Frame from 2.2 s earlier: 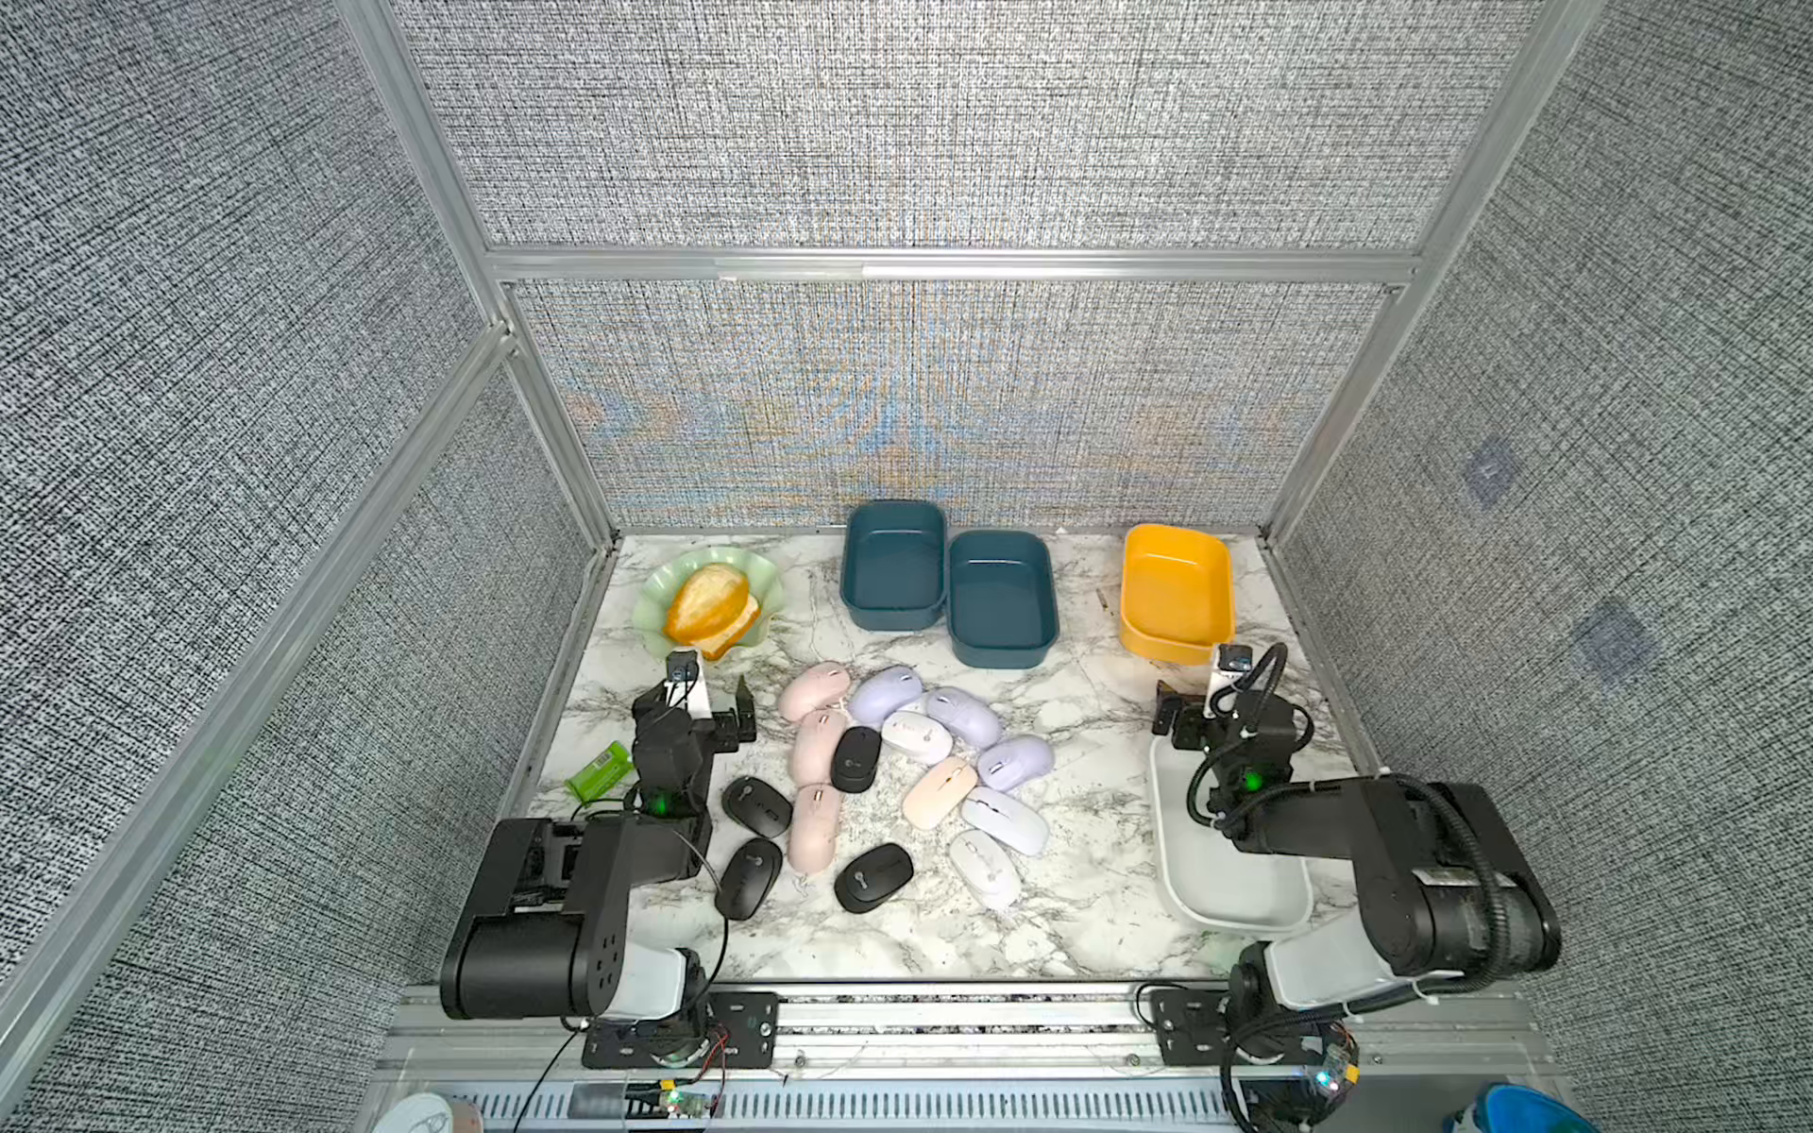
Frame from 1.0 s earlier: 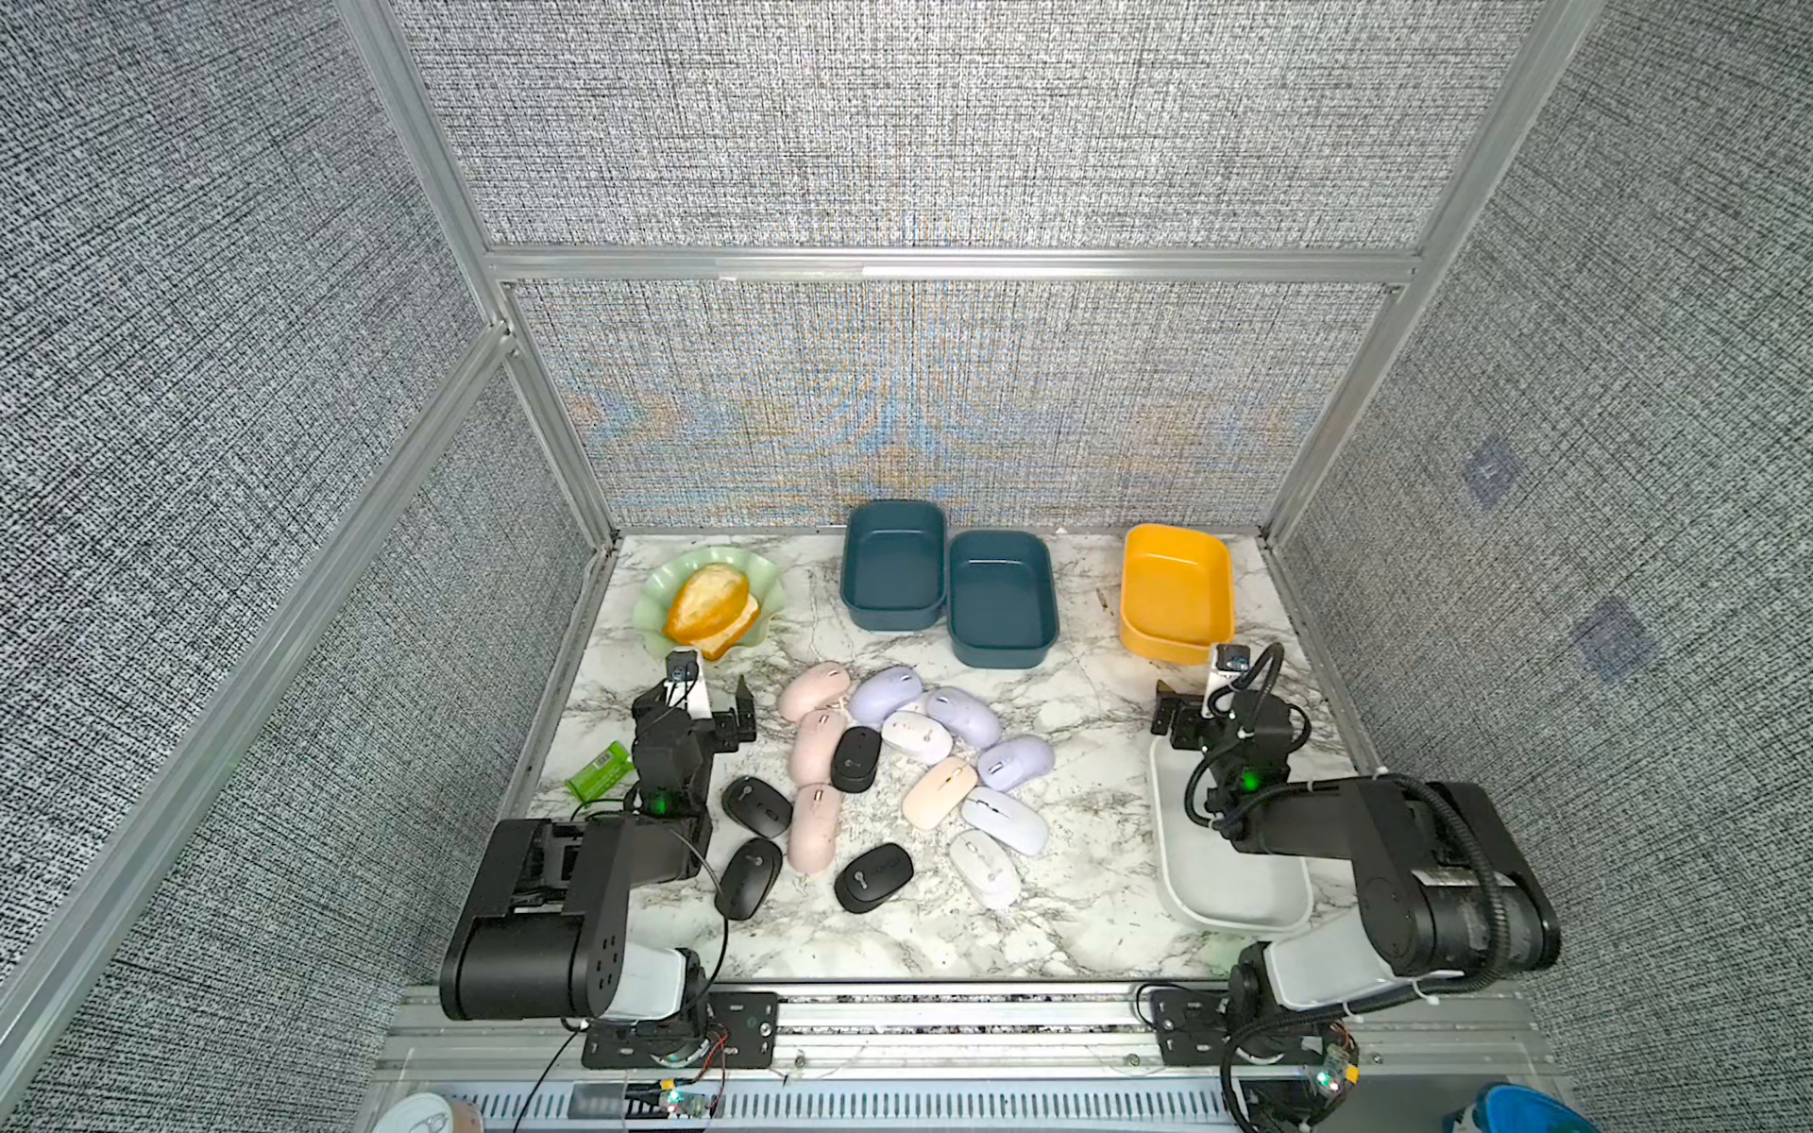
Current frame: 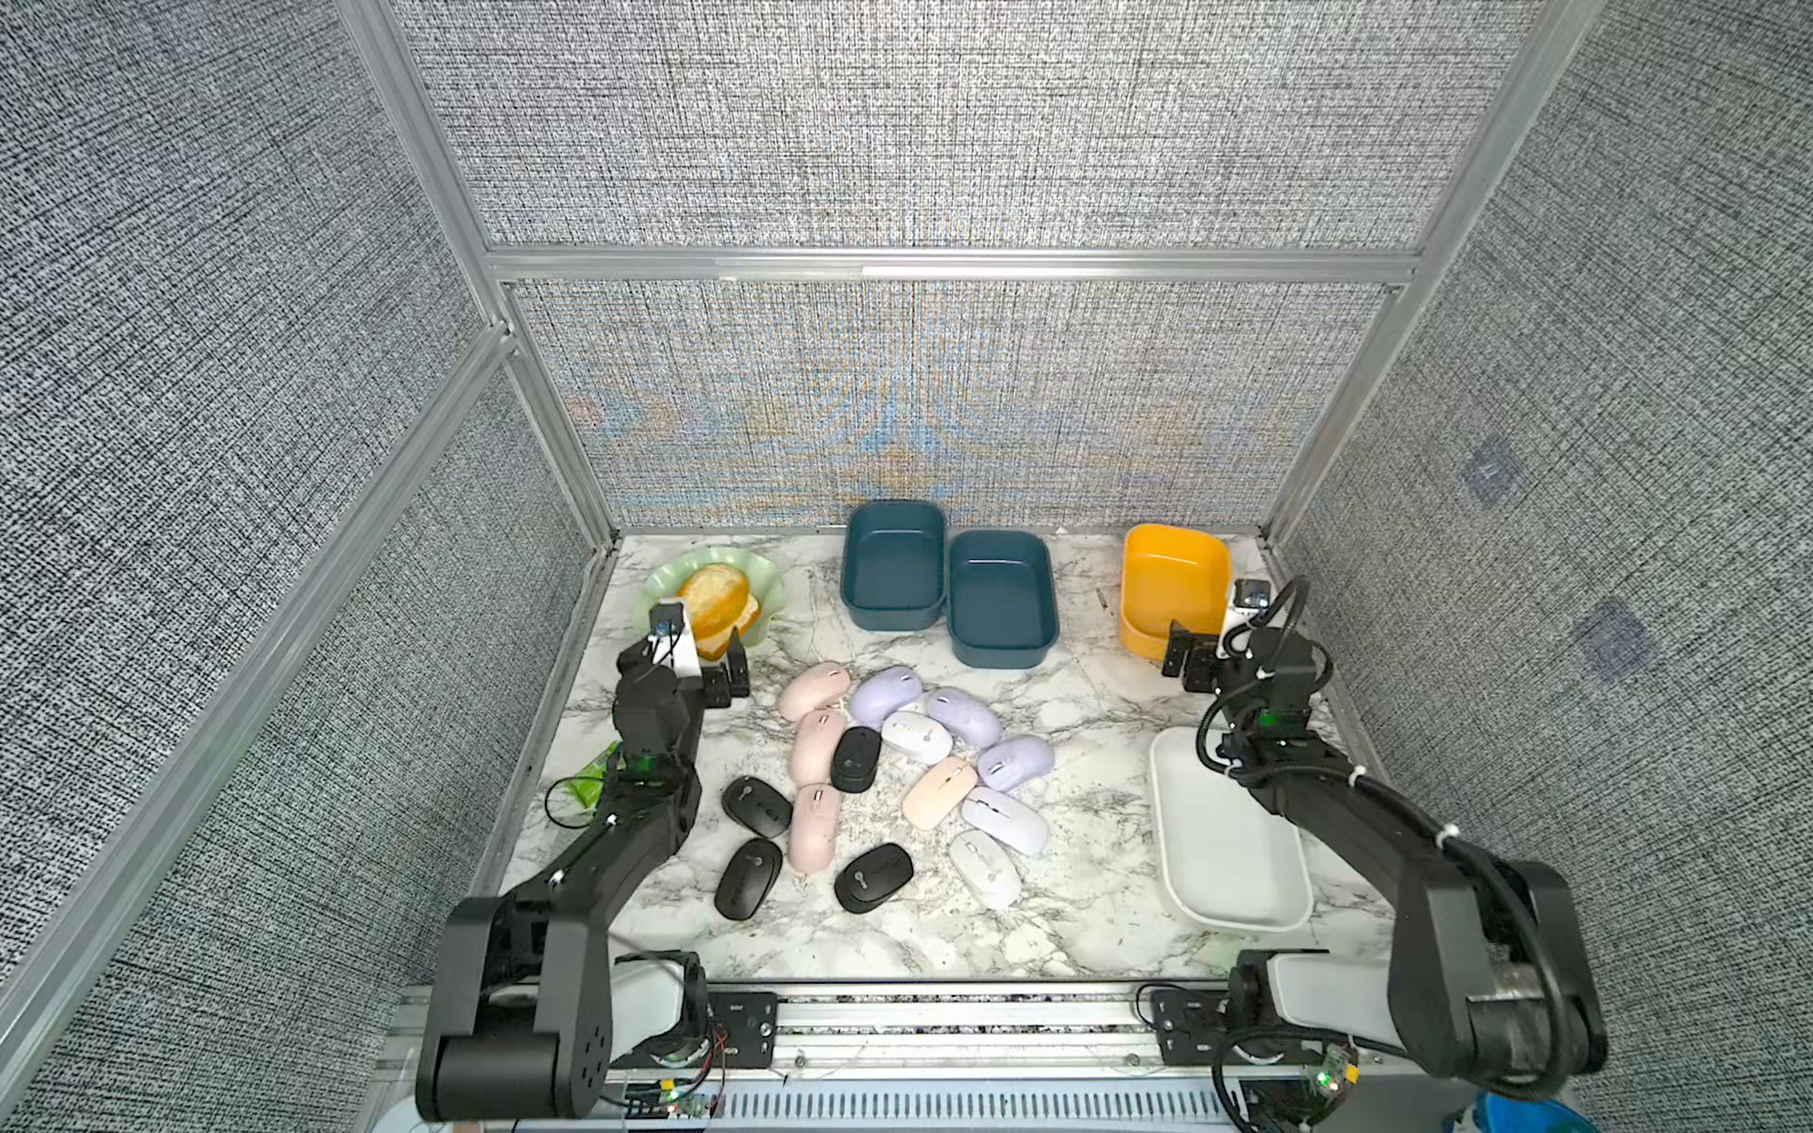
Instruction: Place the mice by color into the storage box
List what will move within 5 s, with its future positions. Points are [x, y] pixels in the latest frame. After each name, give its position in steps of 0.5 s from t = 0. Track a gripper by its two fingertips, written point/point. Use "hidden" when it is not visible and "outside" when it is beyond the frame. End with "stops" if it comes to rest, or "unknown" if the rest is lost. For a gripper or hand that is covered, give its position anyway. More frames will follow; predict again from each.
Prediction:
white storage box: [1229, 827] [1229, 827] [1229, 827] [1226, 827] [1210, 824] [1181, 782] [1159, 748] stops
left gripper: [694, 634]/[736, 634] [683, 573]/[721, 557] [712, 544]/[744, 528] [787, 562]/[815, 566] [810, 566]/[839, 578] [810, 565]/[840, 576] [812, 565]/[844, 576] stops
right gripper: [1170, 629]/[1207, 634] [1184, 616]/[1216, 604] [1177, 659]/[1206, 645] [1143, 760]/[1170, 762] [1122, 765]/[1144, 765] [1097, 732]/[1118, 732] [1067, 719]/[1090, 719] [1017, 800]/[1050, 794] [961, 900]/[1004, 867] stops

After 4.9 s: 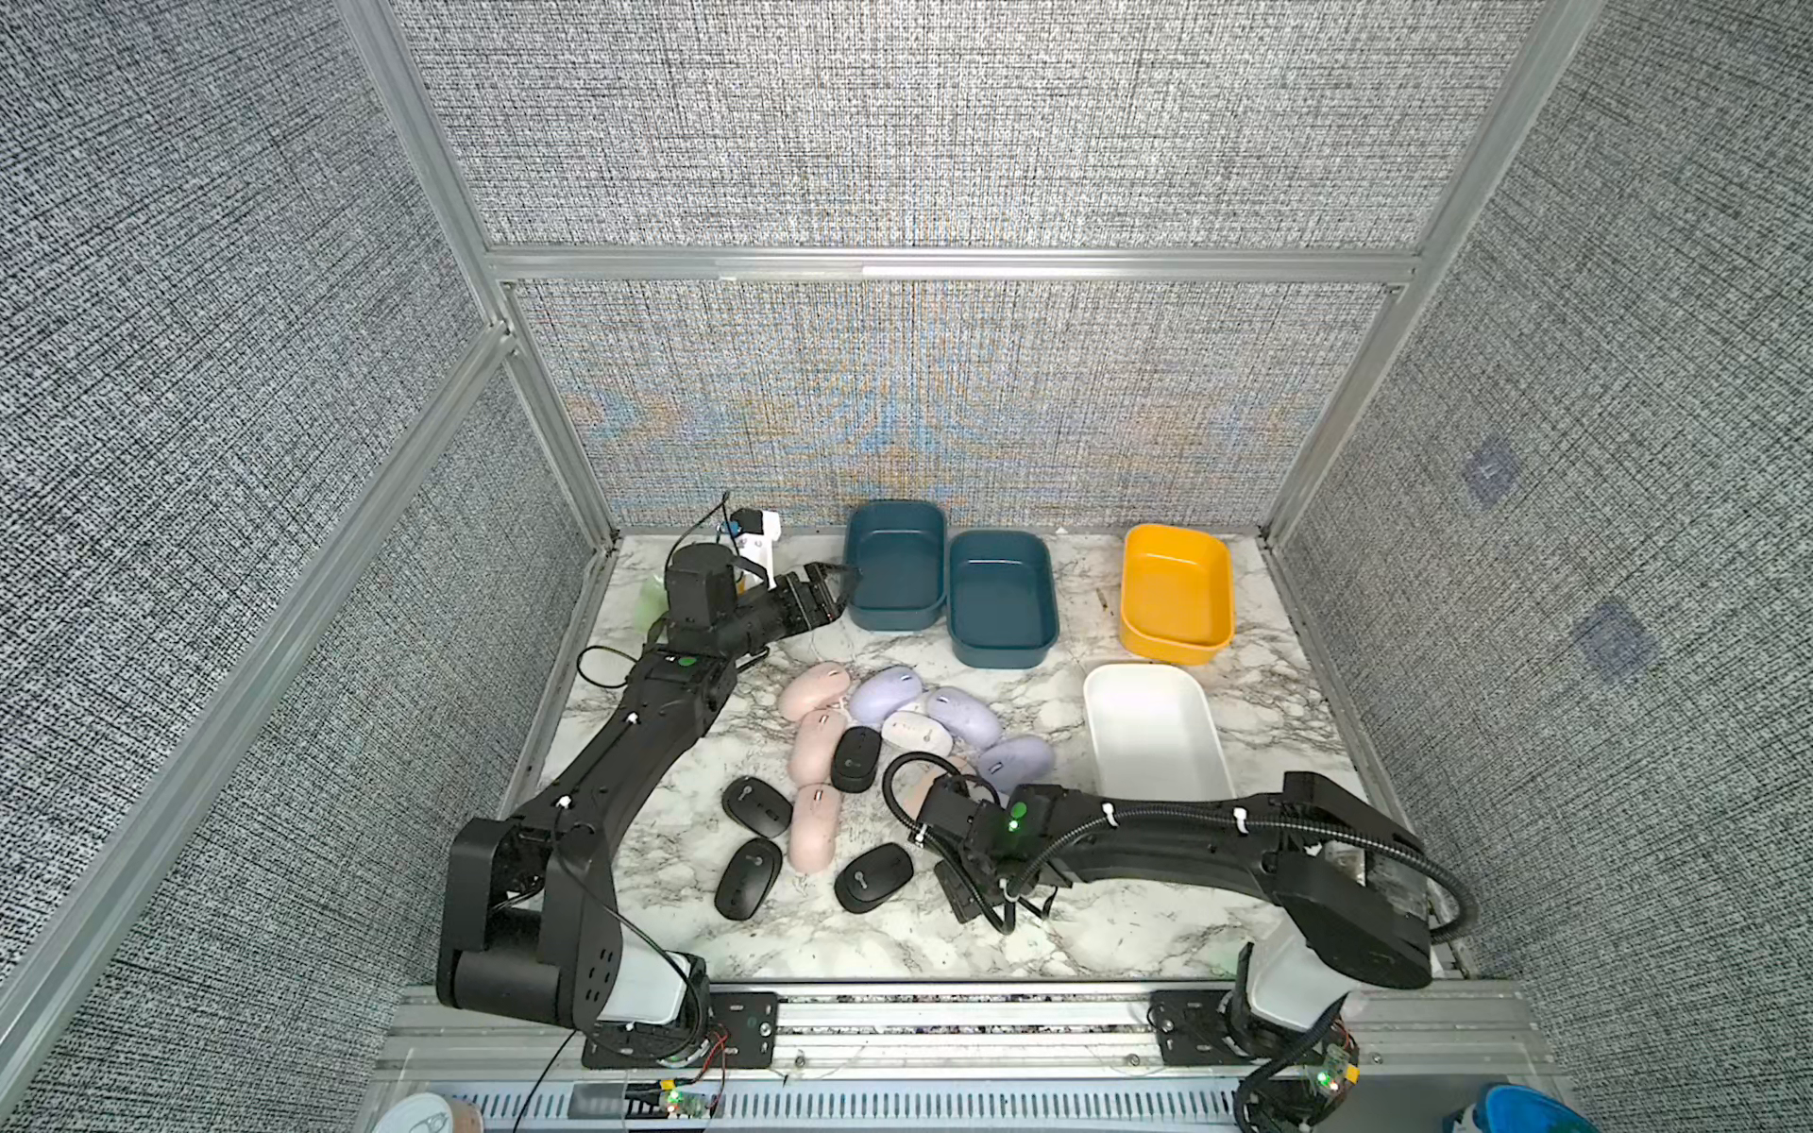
left gripper: [819, 566]/[856, 575] [819, 566]/[856, 575] [819, 566]/[856, 575] [836, 572]/[870, 583] [836, 572]/[870, 581] [836, 572]/[870, 581] [839, 574]/[875, 582] [845, 578]/[882, 587] [847, 579]/[884, 589] [871, 592]/[906, 608] [899, 606]/[933, 625]
right gripper: [963, 904]/[1006, 872] [963, 895]/[1006, 864] [1060, 748]/[1105, 742] [1112, 732]/[1163, 730] [1093, 727]/[1144, 724] [1094, 723]/[1146, 720] [1113, 722]/[1162, 721] [1126, 719]/[1172, 719] [1117, 714]/[1163, 714] [1079, 732]/[1125, 729] [1019, 785]/[1064, 769]

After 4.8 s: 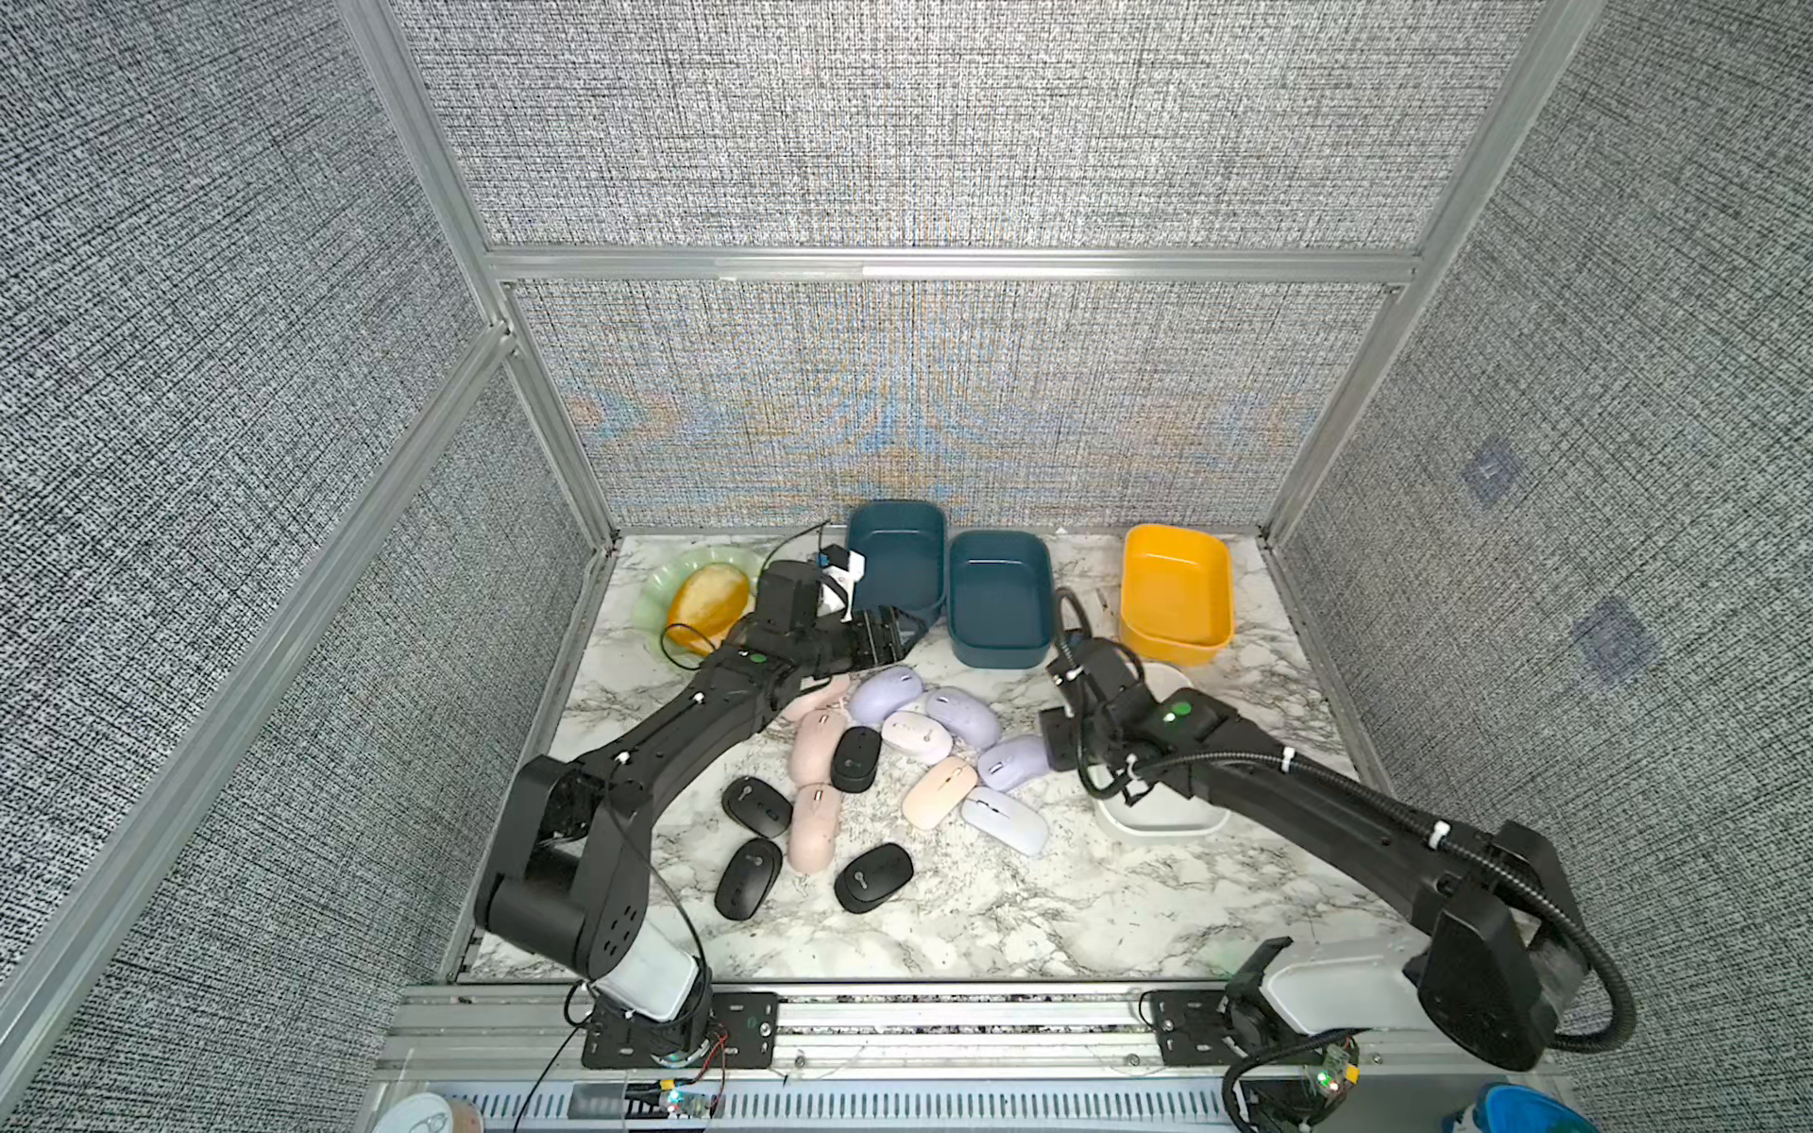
white mouse: [1003, 821] [1003, 821] [1014, 827] [1009, 832] [1006, 830] [1062, 791] [1119, 753] [1164, 723] stops
right gripper: [1048, 753]/[1093, 748] [974, 833]/[1020, 802] [980, 838]/[1028, 807] [980, 844]/[1027, 814] [980, 844]/[1025, 813] [1034, 799]/[1082, 777] [1087, 753]/[1139, 740] [1130, 718]/[1184, 712] [1126, 724]/[1183, 716] [1120, 717]/[1180, 711] [1130, 705]/[1184, 702]

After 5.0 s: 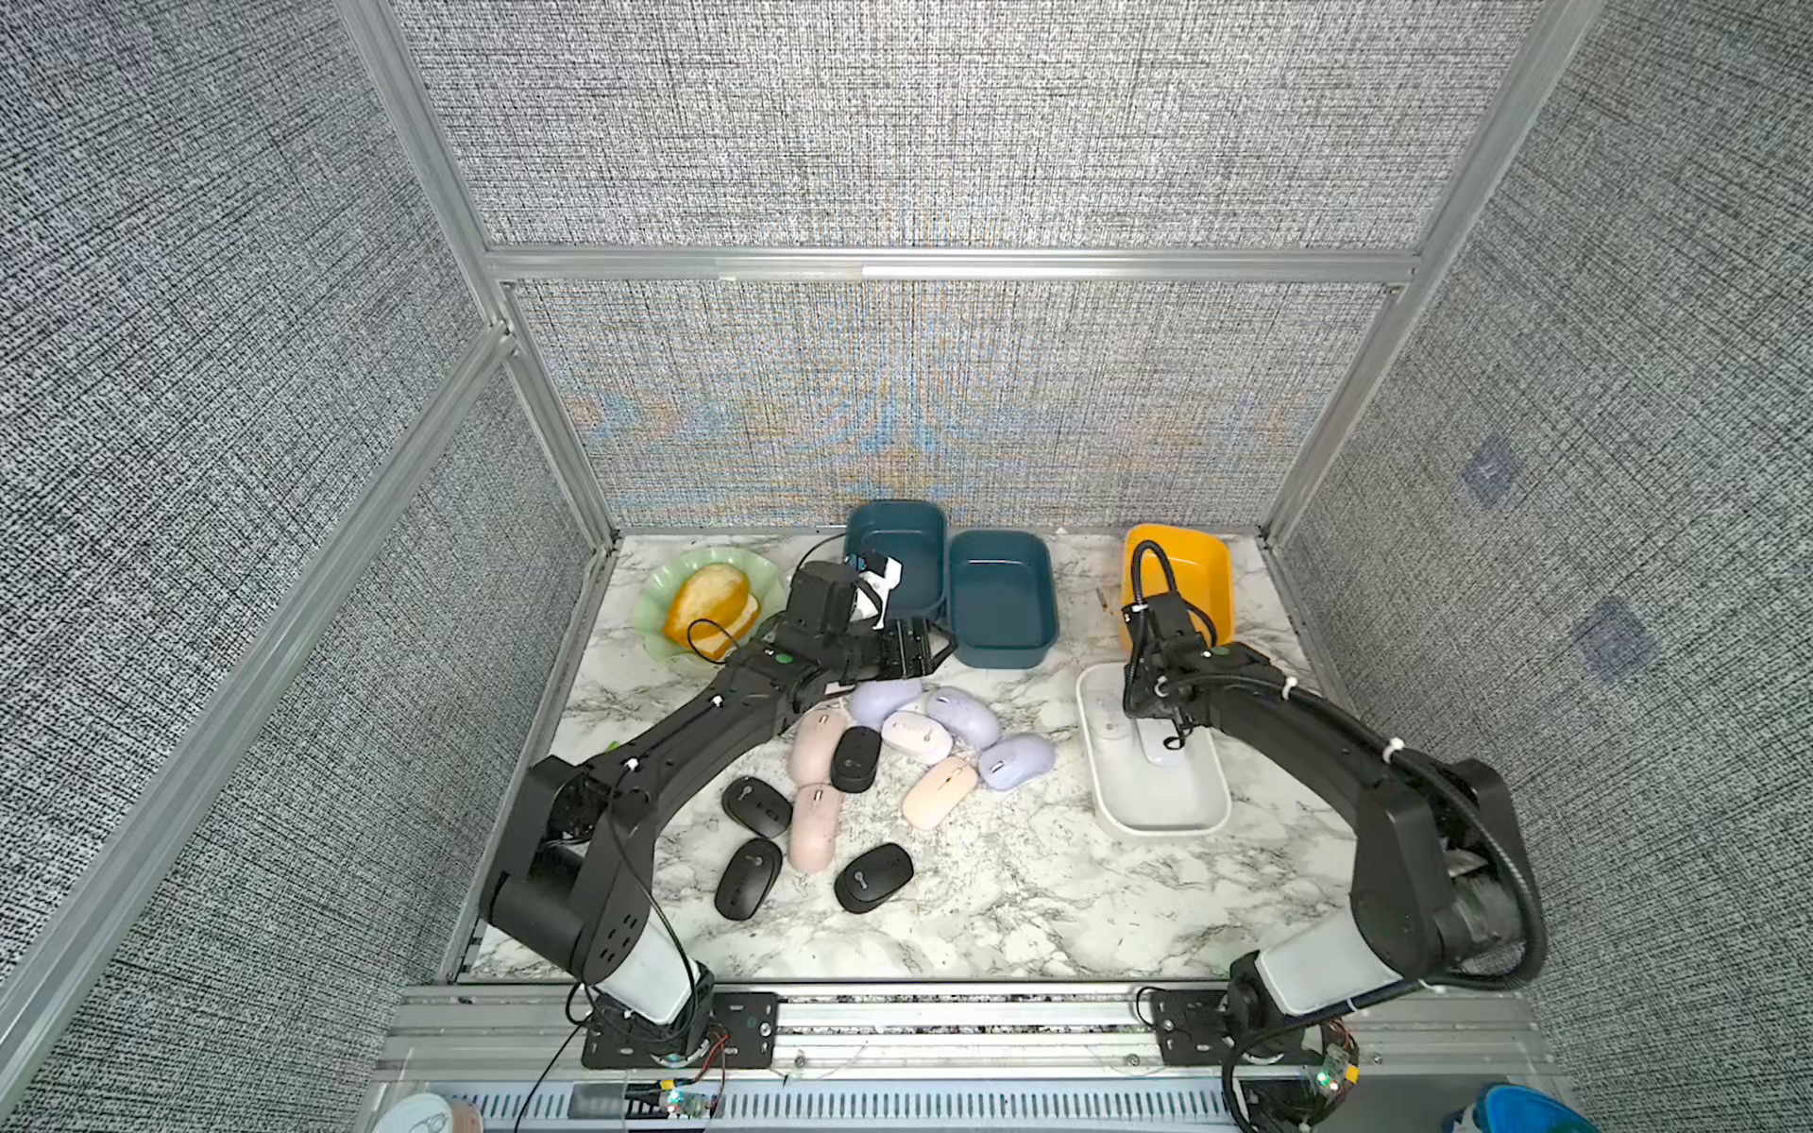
left gripper: [918, 620]/[952, 640] [906, 603]/[938, 620] [790, 581]/[813, 595] [790, 576]/[816, 590] [791, 572]/[819, 586] [794, 572]/[823, 586] [799, 573]/[829, 587] [806, 575]/[837, 589] [824, 580]/[855, 594] [856, 589]/[888, 603] [865, 593]/[899, 607]
right gripper: [1130, 705]/[1184, 702] [1057, 756]/[1102, 748] [915, 759]/[955, 731] [906, 756]/[944, 726] [898, 755]/[935, 723] [898, 761]/[935, 728] [898, 761]/[935, 729] [904, 753]/[940, 723] [970, 743]/[1010, 725] [1079, 759]/[1126, 756] [1109, 793]/[1158, 790]

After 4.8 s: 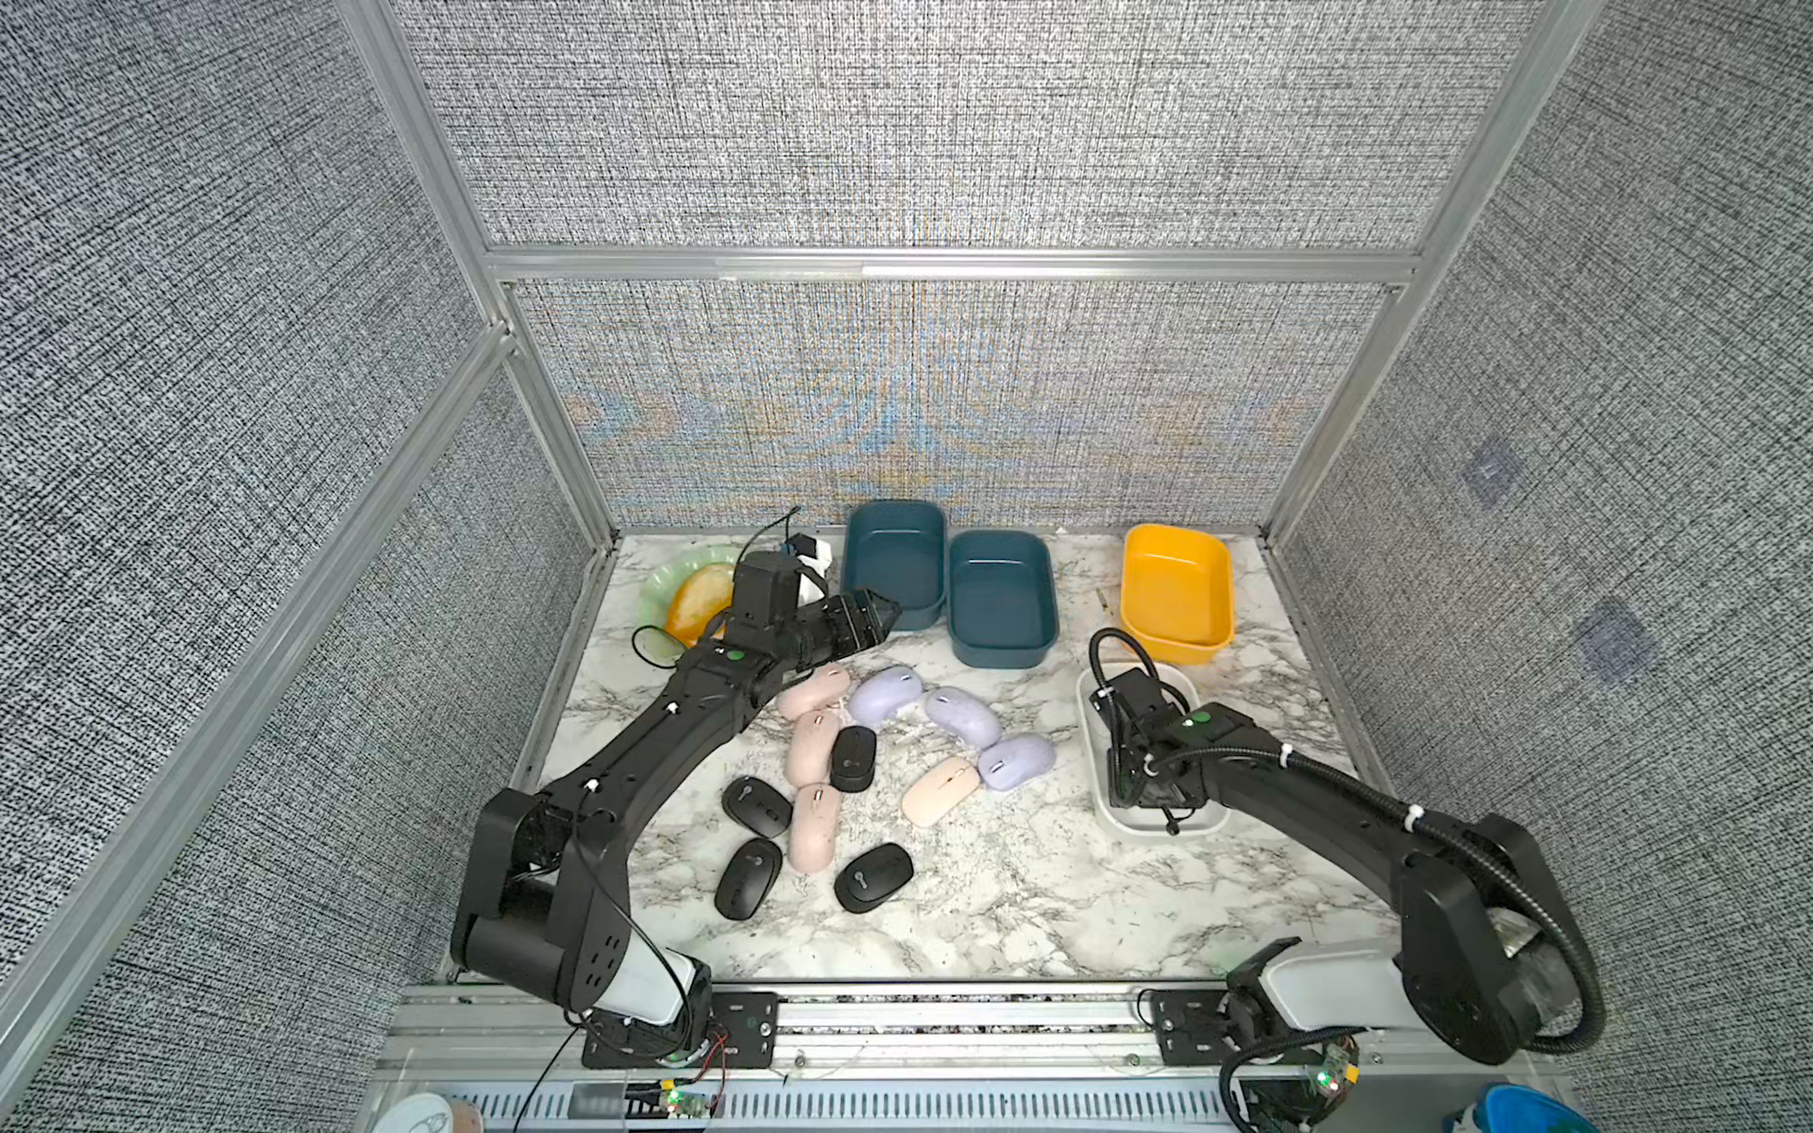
white storage box: [1153, 748] [1148, 749] [1144, 751] [1144, 751] [1144, 751] [1149, 753] [1167, 765] [1198, 790] [1210, 802] stops
white mouse: hidden hidden hidden [1108, 717] [1108, 717] [1110, 719] [1113, 722] hidden [1161, 765] stops
white mouse: hidden hidden hidden [1156, 734] [1156, 734] [1159, 735] [1173, 745] hidden [1212, 773] stops
pinkish white mouse: hidden hidden hidden [1125, 785] [1125, 785] [1129, 787] [1147, 800] [1178, 827] [1190, 838] stops
right gripper: [1113, 793]/[1161, 790] [1102, 793]/[1154, 789] [1093, 785]/[1146, 780] [1076, 730]/[1121, 727] [1058, 707]/[1095, 704] [1060, 719]/[1089, 717] [1076, 744]/[1102, 741] [1103, 773]/[1129, 770] [1078, 763]/[1108, 758] [1068, 692]/[1104, 689] [1091, 612]/[1125, 612]

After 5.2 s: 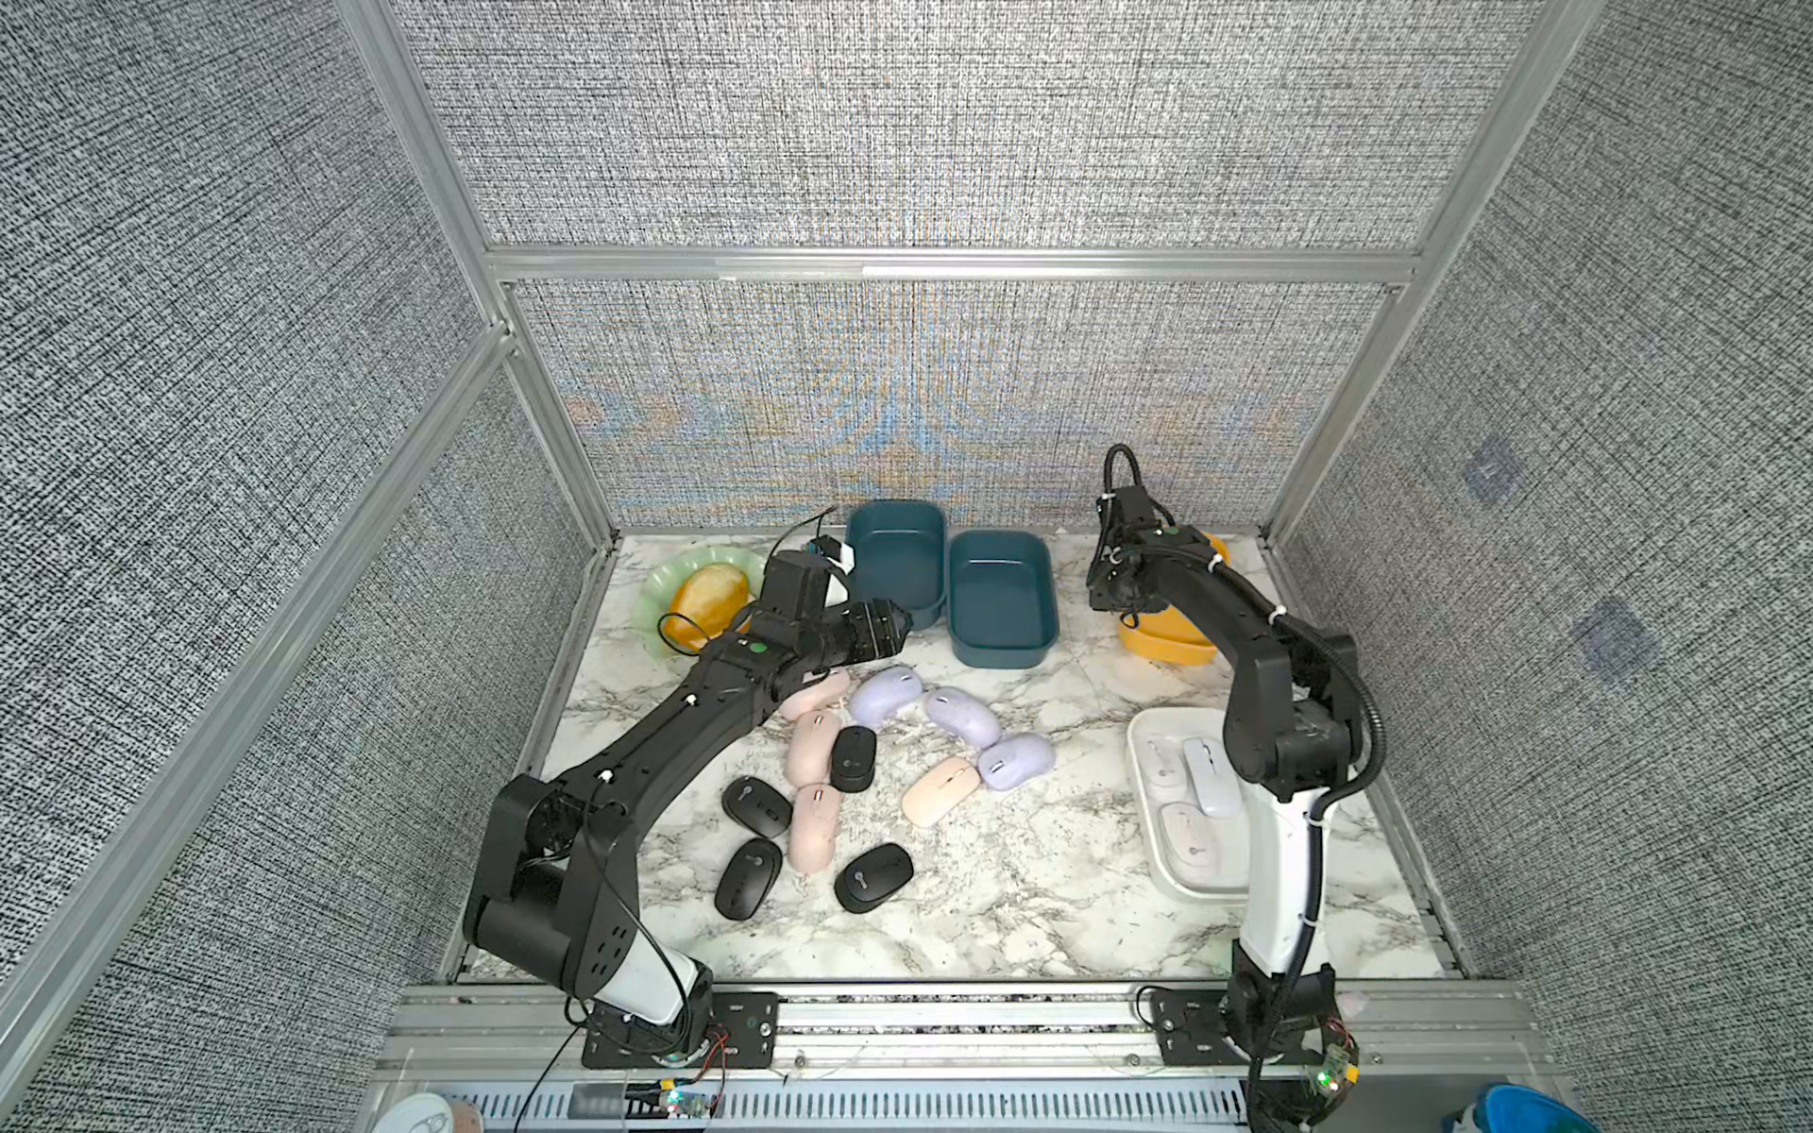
yellow storage box: [1173, 598] [1170, 603] [1150, 634] [1138, 642] stops
purple mouse: [960, 717] [960, 717] [960, 717] [960, 717] [960, 717] [960, 717] hidden hidden hidden [1047, 644] [1116, 626]
left gripper: [878, 600]/[912, 617] [878, 598]/[912, 615] [878, 595]/[912, 612] [878, 595]/[912, 612] [876, 595]/[910, 610] [823, 574]/[850, 591] [810, 569]/[838, 586] [813, 571]/[842, 588] [820, 574]/[848, 592] [856, 586]/[887, 606] [895, 603]/[929, 626]
right gripper: [1096, 600]/[1125, 600] [1096, 615]/[1122, 615] [1077, 680]/[1102, 677] [1067, 685]/[1097, 682] [1038, 715]/[1074, 705] [970, 734]/[1007, 706] [952, 730]/[987, 698] [952, 723]/[986, 694] [957, 708]/[993, 680] [1024, 659]/[1068, 642] [1088, 623]/[1139, 617]

